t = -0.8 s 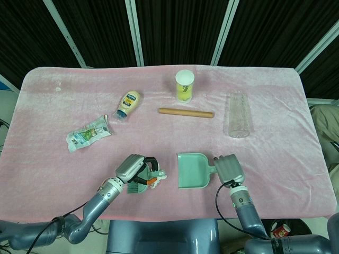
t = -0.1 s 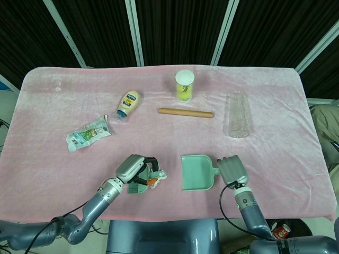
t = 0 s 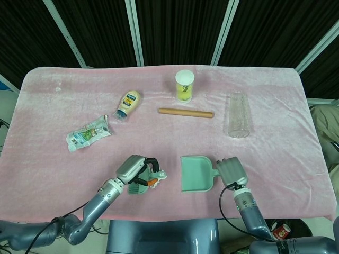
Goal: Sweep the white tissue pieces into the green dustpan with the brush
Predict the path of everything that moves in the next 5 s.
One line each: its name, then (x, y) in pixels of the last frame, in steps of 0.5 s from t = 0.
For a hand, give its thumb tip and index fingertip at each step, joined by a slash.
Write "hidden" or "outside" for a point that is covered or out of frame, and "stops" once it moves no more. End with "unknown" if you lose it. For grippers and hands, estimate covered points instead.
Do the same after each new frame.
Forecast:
green hand brush: (144, 178) (151, 179) (160, 179) (174, 176) (178, 173) (167, 169) (165, 170) (181, 176) (188, 173) (164, 161) (140, 152)
green dustpan: (202, 174) (200, 175) (198, 176) (196, 177) (195, 178) (192, 179) (191, 179) (191, 180) (190, 182) stops
white tissue piece: (156, 168) hidden hidden hidden hidden hidden hidden hidden hidden hidden (177, 170)
white tissue piece: (161, 175) hidden hidden hidden hidden (178, 176) (177, 176) hidden hidden hidden (182, 181)
white tissue piece: (154, 183) hidden hidden hidden hidden (180, 185) (180, 185) (181, 188) (183, 192) stops
left robot hand: (157, 180)/(157, 172) (166, 181)/(165, 173) (175, 180)/(174, 173) (189, 178)/(188, 170) (193, 174)/(191, 167) (182, 170)/(180, 162) (180, 170)/(178, 164) (195, 178)/(194, 170) (203, 174)/(201, 166) (179, 164)/(178, 156) (156, 156)/(155, 149)
right robot hand: (223, 173)/(218, 162) (221, 174)/(216, 163) (219, 174)/(215, 164) (218, 175)/(213, 165) (216, 177)/(211, 166) (212, 178)/(208, 167) (211, 177)/(207, 166) (211, 178)/(207, 168) stops

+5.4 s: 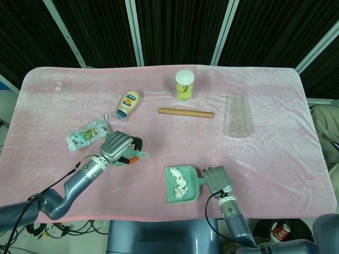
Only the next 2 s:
green hand brush: (121, 151) (119, 151) (112, 157) (111, 160) (111, 161)
left robot hand: (138, 158)/(139, 151) (136, 160)/(137, 152) (129, 166)/(131, 159) (122, 171)/(130, 155) (102, 177)/(111, 150)
right robot hand: (209, 181)/(204, 170) (210, 179)/(203, 165) (212, 177)/(204, 157) (216, 176)/(208, 155) (233, 180)/(223, 150)

